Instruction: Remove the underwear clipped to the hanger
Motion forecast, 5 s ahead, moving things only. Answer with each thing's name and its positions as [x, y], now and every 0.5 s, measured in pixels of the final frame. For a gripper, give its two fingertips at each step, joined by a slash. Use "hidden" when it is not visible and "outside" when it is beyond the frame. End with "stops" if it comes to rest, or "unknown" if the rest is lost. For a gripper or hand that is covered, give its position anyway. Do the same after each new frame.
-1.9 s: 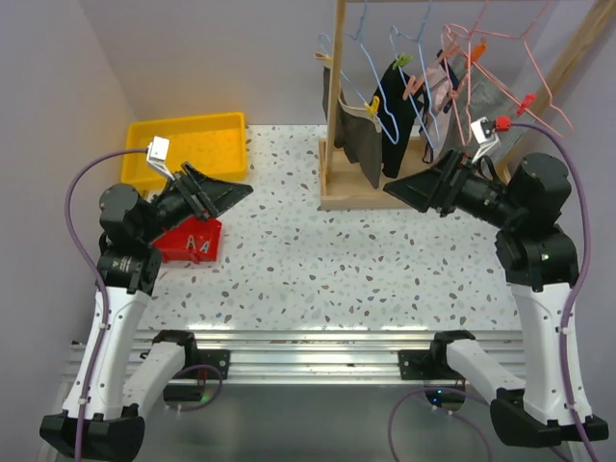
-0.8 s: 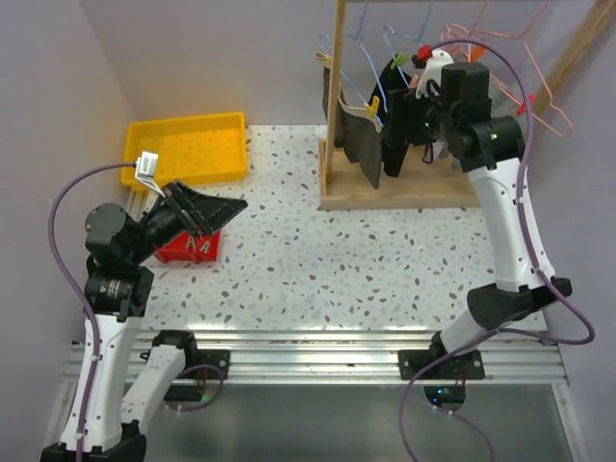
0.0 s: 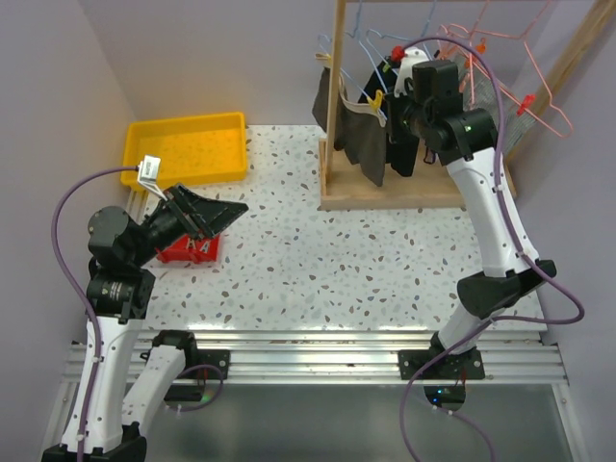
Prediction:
gray underwear with beige waistband: [351, 125] [373, 116] [383, 130] [379, 182] [371, 231] [366, 246] stops
blue wire hanger: [363, 66] [381, 58] [403, 69] [398, 145] [373, 204] [360, 219] stops
yellow clothespin: [323, 58] [345, 40] [366, 51] [355, 136] [330, 205] [317, 222] [315, 225] [315, 226] [315, 228] [309, 234] [264, 235]
yellow clothespin: [375, 101] [388, 94] [411, 114] [403, 190] [376, 244] [362, 257] stops
robot's left gripper: [233, 204]/[246, 203] [234, 204]/[247, 202] [236, 202]/[249, 198] [237, 201]/[251, 195] [252, 228]/[266, 214] [287, 256]/[303, 241] [301, 248]/[317, 226] [308, 246]/[321, 225] [323, 232]/[324, 231] [317, 241]/[319, 238] [236, 219]/[238, 216]
robot's right gripper: [389, 126]/[390, 126] [404, 113]/[405, 113] [417, 148]/[419, 148] [428, 208]/[429, 208] [396, 274]/[397, 274] [384, 278]/[385, 278] stops

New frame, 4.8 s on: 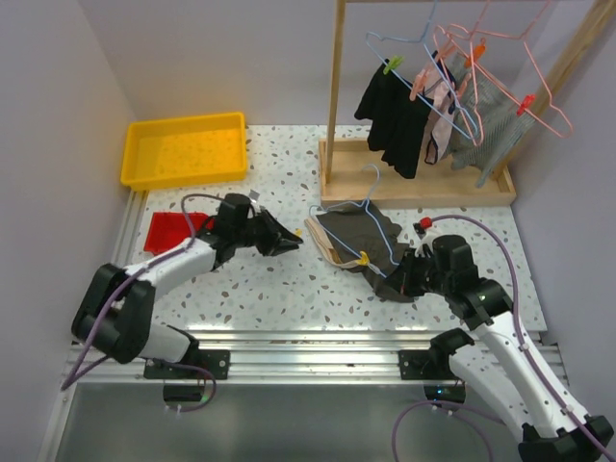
gray underwear with beige waistband: [363, 247] [363, 247] [363, 247] [363, 247] [364, 247] [367, 247] [369, 246] [369, 247] [369, 248] [369, 259] [369, 259]
yellow clothespin: [293, 235] [231, 236] [194, 238] [197, 240] [199, 242] hidden hidden hidden hidden hidden [201, 250]
yellow clothespin: [362, 259] [362, 259] [362, 259] [360, 258] [360, 258] [362, 260] [362, 262] [362, 260] [358, 254] [260, 217] [195, 236]
robot's left gripper: [298, 243]/[300, 240] [204, 244]/[206, 241] [190, 247]/[205, 225] [274, 240]/[291, 224] [349, 264]/[369, 247] [366, 262]/[378, 249] [360, 272]/[372, 258] [365, 268]/[372, 260] [361, 266]/[361, 266] [248, 222]/[249, 221] [192, 240]/[197, 231]

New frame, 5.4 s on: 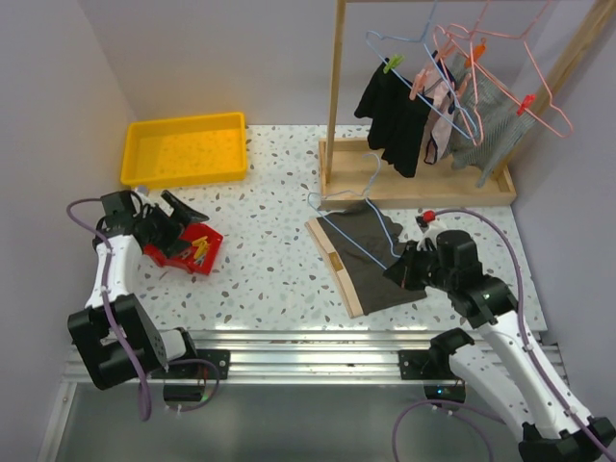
gray underwear with beige waistband: [369, 259] [369, 259] [369, 259] [369, 259] [369, 259] [369, 259] [369, 259] [371, 259] [353, 262] [292, 224] [216, 141]
blue wire hanger: [357, 214] [386, 156] [418, 94] [376, 55] [370, 59] [362, 64] [364, 67] [368, 67] stops
robot's left gripper: [192, 242]/[207, 218] [206, 228]/[221, 208] [211, 228]/[226, 209] [211, 227]/[226, 208] [216, 224]/[231, 206] [277, 204]/[299, 204] [335, 235]/[357, 254] [358, 240]/[375, 264] [365, 256]/[365, 256] [272, 194]/[272, 194] [204, 102]/[204, 102]
robot's right gripper: [385, 273]/[386, 273] [429, 231]/[430, 231] [428, 183]/[429, 183] [390, 126]/[391, 126] [376, 126]/[390, 125] [426, 150]/[470, 151] [429, 215]/[471, 219] [430, 221]/[470, 225] [426, 222]/[466, 225] [419, 233]/[456, 237] [405, 237]/[440, 241]

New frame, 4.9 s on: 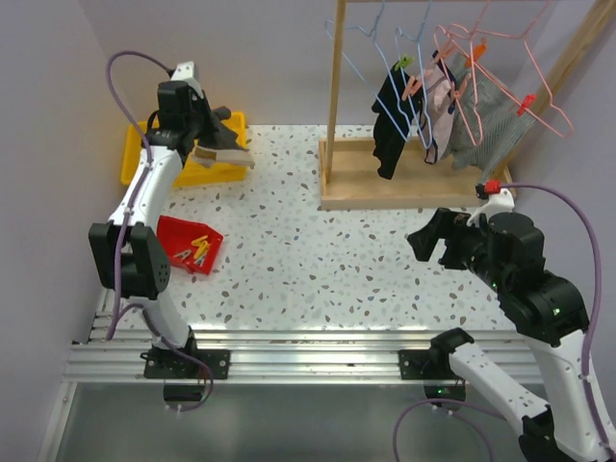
gray underwear with beige waistband: [219, 142] [201, 140] [195, 146] stops
blue wire hanger: [416, 74] [416, 74] [416, 74] [416, 74] [416, 74] [416, 74] [416, 74] [418, 67] [425, 61] [431, 99] [412, 157]
black underwear: [396, 117] [396, 117] [396, 117] [396, 117] [396, 117] [396, 117] [396, 117] [396, 110] [400, 108] [402, 147] [389, 204]
green clothespin: [404, 62] [404, 62] [404, 62] [404, 62] [404, 62] [404, 61] [404, 61] [404, 54] [410, 50] [409, 93] [386, 154]
pink clothespin: [412, 88] [412, 88] [412, 88] [412, 88] [412, 88] [412, 88] [412, 88] [413, 82] [419, 81] [421, 126] [401, 180]
robot's left gripper: [214, 121]/[214, 121] [180, 110]/[205, 97] [185, 124]/[212, 110] [222, 168]/[248, 165] [218, 192]/[245, 191] [220, 200]/[247, 199] [221, 202]/[247, 202] [220, 203]/[247, 203] [220, 206]/[247, 205] [224, 207]/[250, 206] [263, 237]/[282, 236]
robot's right gripper: [409, 236]/[445, 239] [398, 237]/[433, 240] [400, 233]/[436, 236] [437, 158]/[482, 164] [408, 107]/[450, 109] [407, 117]/[438, 118] [412, 126]/[426, 126] [417, 130]/[418, 130] [432, 112]/[433, 112] [431, 172]/[432, 172] [425, 247]/[426, 247]

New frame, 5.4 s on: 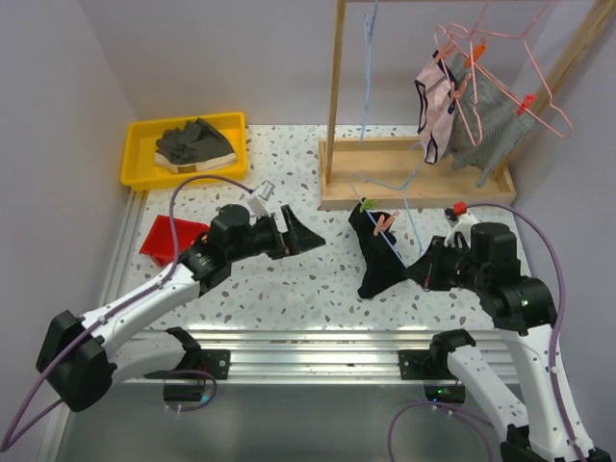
blue wire hanger: [395, 205] [394, 208] [394, 209] [395, 210] [393, 212] [394, 211] [438, 191] [396, 240] [381, 255] stops
black underwear: [377, 250] [376, 253] [376, 253] [377, 255] [375, 253] [372, 249] [414, 208] [390, 233] [382, 240] stops
green clothespin: [367, 205] hidden hidden hidden [356, 201] [357, 199] [405, 162] [348, 224] [330, 242] stops
pink clothespin: [383, 224] [380, 226] [378, 227] [373, 228] [374, 225] [374, 219] [417, 187] [359, 233] [341, 248] stops
robot's left gripper: [305, 245]/[324, 240] [344, 207]/[371, 201] [359, 209]/[392, 210] [359, 212]/[368, 213] [342, 218]/[345, 218] [324, 212]/[349, 208] [304, 221]/[333, 215] [280, 260]/[307, 252] [294, 259]/[320, 247] [326, 245]/[350, 226] [330, 261]/[351, 245]
robot's right gripper: [406, 271]/[407, 271] [406, 275]/[406, 275] [406, 277]/[407, 277] [408, 279]/[408, 279] [409, 281]/[410, 281] [408, 278]/[409, 278] [449, 263]/[450, 263] [404, 299]/[405, 299] [397, 310]/[397, 309] stops

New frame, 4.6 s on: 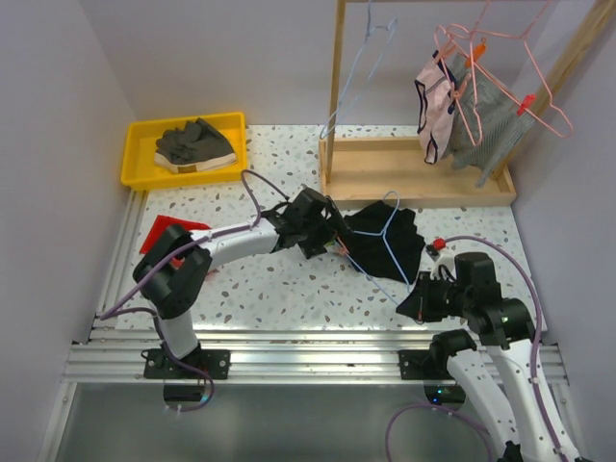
black underwear: [383, 240] [384, 240] [384, 240] [388, 240] [389, 240] [388, 240] [382, 240] [386, 239] [395, 239] stops
green clothespin: [330, 243] [331, 242] [330, 241] [336, 239] [338, 238] [336, 235] [332, 228] [338, 225] [344, 228] stops
pink clothespin: [342, 247] [343, 246] [341, 245] [347, 246] [347, 247] [345, 248] [342, 246] [349, 245] [354, 243] stops
robot's left gripper: [326, 249]/[351, 231] [335, 260]/[349, 249] [336, 257]/[343, 251] [332, 250]/[355, 230] [338, 252]/[349, 243] [341, 249]/[348, 243] [337, 246]/[342, 241] [335, 250]/[342, 242] [332, 256]/[349, 235] [341, 252]/[357, 231] [351, 246]/[354, 240]

